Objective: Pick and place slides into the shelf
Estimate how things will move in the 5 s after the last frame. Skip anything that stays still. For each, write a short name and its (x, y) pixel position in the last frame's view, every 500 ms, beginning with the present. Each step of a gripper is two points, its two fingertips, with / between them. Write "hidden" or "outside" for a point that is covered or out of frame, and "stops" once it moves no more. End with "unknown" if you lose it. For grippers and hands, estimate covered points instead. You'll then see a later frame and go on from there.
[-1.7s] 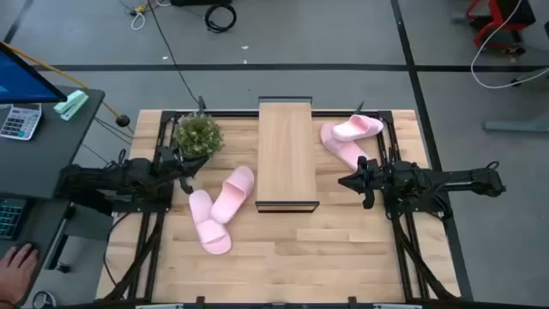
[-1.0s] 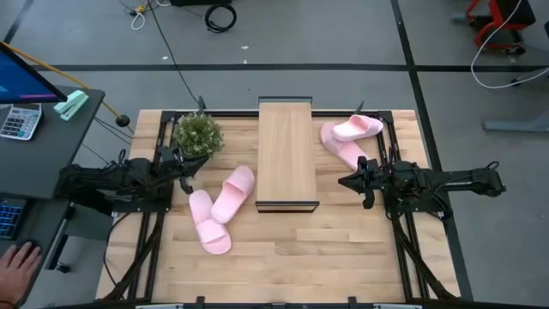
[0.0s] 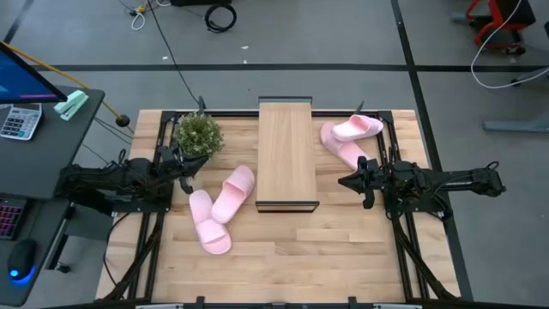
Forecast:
robot's left gripper: (208, 156)/(208, 158) (208, 156)/(208, 158) (208, 156)/(208, 157) (208, 156)/(208, 158) (208, 157)/(208, 158) (207, 156)/(207, 158) (209, 175)/(208, 177) (202, 194)/(203, 190) (201, 203)/(204, 200) (202, 208)/(211, 205) (204, 201)/(216, 200)
robot's right gripper: (338, 182)/(338, 181) (338, 182)/(338, 181) (338, 182)/(338, 181) (338, 182)/(338, 181) (340, 176)/(339, 175) (345, 159)/(345, 157) (337, 150)/(338, 146) (330, 150)/(333, 145) stops

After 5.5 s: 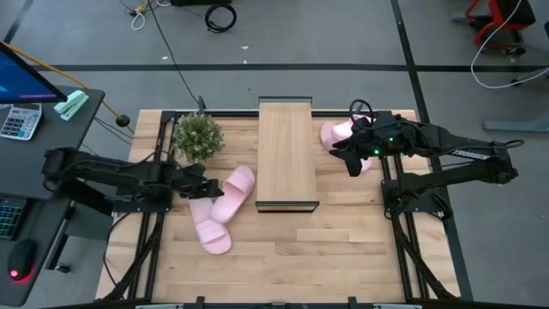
pink slide sandal: (233, 194) (233, 194) (234, 194) (235, 193) (231, 174) (223, 142) (226, 118) (237, 111) (239, 105) stops
robot's left gripper: (211, 195)/(224, 194) (222, 196)/(235, 195) (228, 199)/(239, 198) (233, 198)/(236, 197) (225, 194)/(227, 192) (218, 150)/(220, 149) (229, 121)/(231, 120) (242, 121)/(244, 119) (242, 111)/(243, 108) stops
robot's right gripper: (329, 152)/(332, 146) (325, 154)/(329, 148) (325, 154)/(328, 148) (325, 154)/(329, 148) (325, 155)/(329, 149) (325, 155)/(329, 149) (320, 142)/(323, 136) (310, 126)/(313, 116) (291, 135)/(291, 125) (278, 137)/(278, 127) (269, 138)/(268, 126)

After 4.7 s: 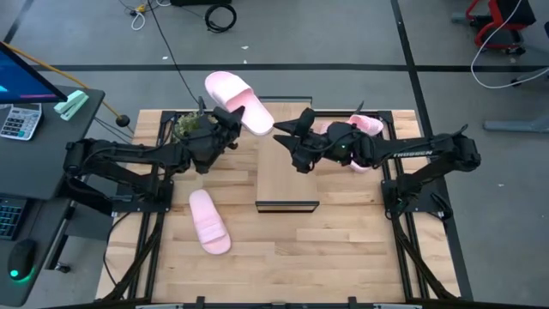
pink slide sandal: (239, 102) (240, 101) (238, 95) (237, 89) (235, 82) (232, 78) (234, 76) (242, 73) (251, 70) (265, 62) (282, 77)
robot's left gripper: (244, 110)/(244, 107) (246, 108)/(246, 105) (245, 107)/(245, 104) (242, 98)/(243, 96) (241, 91)/(241, 89) (240, 88)/(241, 85) (240, 85)/(240, 83) (248, 87)/(249, 85) (250, 88)/(253, 85) (267, 102)/(268, 101) (276, 125)/(275, 126)
robot's right gripper: (273, 136)/(273, 125) (269, 138)/(268, 127) (295, 110)/(306, 99) (285, 103)/(289, 107) (269, 104)/(272, 110) (264, 104)/(267, 109) (263, 99)/(266, 105) (264, 98)/(265, 101) (268, 97)/(268, 99) (292, 81)/(293, 82) (311, 90)/(312, 91)

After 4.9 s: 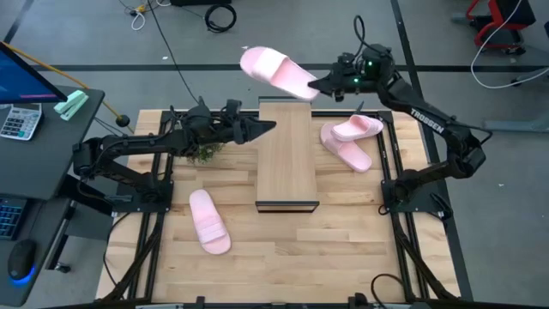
pink slide sandal: (280, 73) (289, 93) (284, 99) (279, 106) (275, 111) stops
robot's left gripper: (276, 123)/(275, 125) (276, 125)/(274, 127) (276, 125)/(274, 127) (276, 124)/(274, 126) (276, 124)/(274, 126) (276, 124)/(274, 126) (276, 124)/(274, 126) (276, 123)/(274, 126) (275, 141)/(276, 143) (274, 158)/(276, 159) (267, 168)/(270, 170)
robot's right gripper: (308, 85)/(308, 87) (315, 98)/(316, 100) (304, 108)/(306, 110) (299, 113)/(301, 114) (299, 111)/(300, 112) (298, 108)/(303, 111) (300, 105)/(305, 107) (300, 100)/(304, 101) (316, 117)/(320, 114) (329, 136)/(333, 130) (346, 136)/(353, 131)

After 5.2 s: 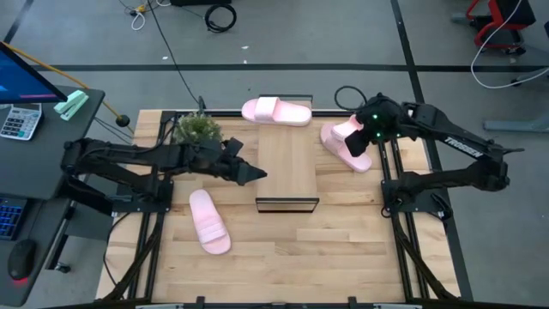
pink slide sandal: (358, 128) (358, 128) (358, 128) (358, 128) (358, 128) (358, 128) (358, 128) (358, 128) (359, 127) (363, 124) (368, 121)
robot's left gripper: (263, 173)/(266, 175) (253, 185)/(258, 188) (252, 182)/(257, 184) (252, 181)/(257, 184) (253, 188)/(257, 193) (252, 185)/(256, 191) (252, 180)/(256, 186) stops
robot's right gripper: (348, 141)/(356, 136) (349, 152)/(356, 147) (343, 151)/(349, 144) (343, 154)/(348, 145) (338, 148)/(343, 133) (341, 148)/(346, 131) (340, 143)/(346, 127) (337, 145)/(342, 128) (341, 140)/(345, 127) (345, 134)/(347, 131) (350, 127)/(353, 124)

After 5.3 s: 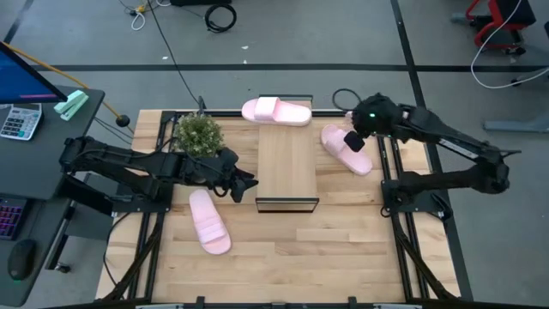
pink slide sandal: (371, 118) (350, 101) (335, 98) (314, 104) (293, 110) (286, 110) (287, 106) (283, 112) (279, 118) (274, 121) (270, 119)
robot's left gripper: (254, 176)/(258, 182) (264, 165)/(266, 172) (263, 133)/(262, 142) (256, 117)/(254, 133) (252, 118)/(249, 133) (251, 125)/(249, 131) (251, 118)/(251, 122) (245, 107)/(246, 111) (248, 128)/(248, 131) (247, 131)/(247, 134) (245, 126)/(245, 129)
robot's right gripper: (353, 124)/(355, 121) (354, 94)/(356, 91) (355, 95)/(355, 91) (340, 105)/(338, 100) (319, 108)/(317, 103) (312, 108)/(310, 103) (319, 111)/(313, 96) (336, 108)/(327, 89) (335, 110)/(328, 93) (317, 130)/(315, 115) (320, 133)/(322, 119)

